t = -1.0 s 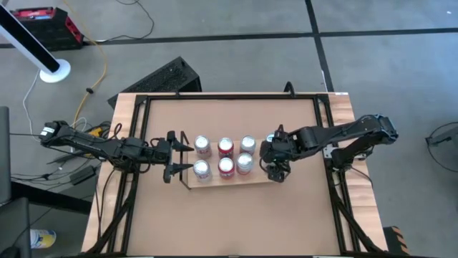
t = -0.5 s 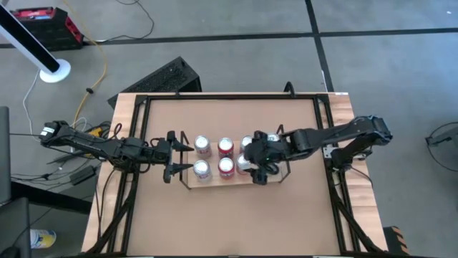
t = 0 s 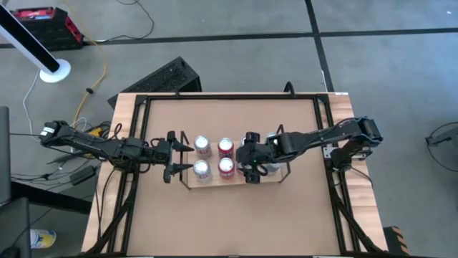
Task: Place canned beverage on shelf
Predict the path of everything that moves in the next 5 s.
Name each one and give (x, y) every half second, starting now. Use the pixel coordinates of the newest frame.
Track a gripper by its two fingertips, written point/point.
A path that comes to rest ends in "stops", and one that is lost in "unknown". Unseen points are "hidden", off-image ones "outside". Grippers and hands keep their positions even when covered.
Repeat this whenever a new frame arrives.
robot's left gripper: (194, 150)/(194, 164) (194, 150)/(194, 164) (194, 150)/(194, 165) (194, 150)/(194, 164) (194, 150)/(194, 164) (194, 150)/(194, 164) (194, 150)/(194, 164) (193, 149)/(192, 164) (183, 147)/(181, 161) (175, 139)/(173, 154) (176, 139)/(175, 154)
robot's right gripper: (239, 169)/(240, 152) (242, 169)/(242, 153) (246, 170)/(246, 155) (249, 173)/(248, 158) (249, 174)/(248, 158) (247, 174)/(247, 157) (242, 171)/(242, 154) (249, 166)/(249, 147) (279, 168)/(278, 149) (296, 154)/(296, 141) (295, 157)/(295, 157)

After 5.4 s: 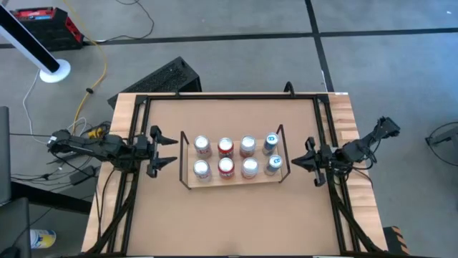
robot's left gripper: (178, 142)/(178, 157) (177, 148)/(175, 162) (177, 148)/(176, 162) (179, 151)/(178, 165) stops
robot's right gripper: (292, 161)/(292, 161) (294, 175)/(294, 175) stops

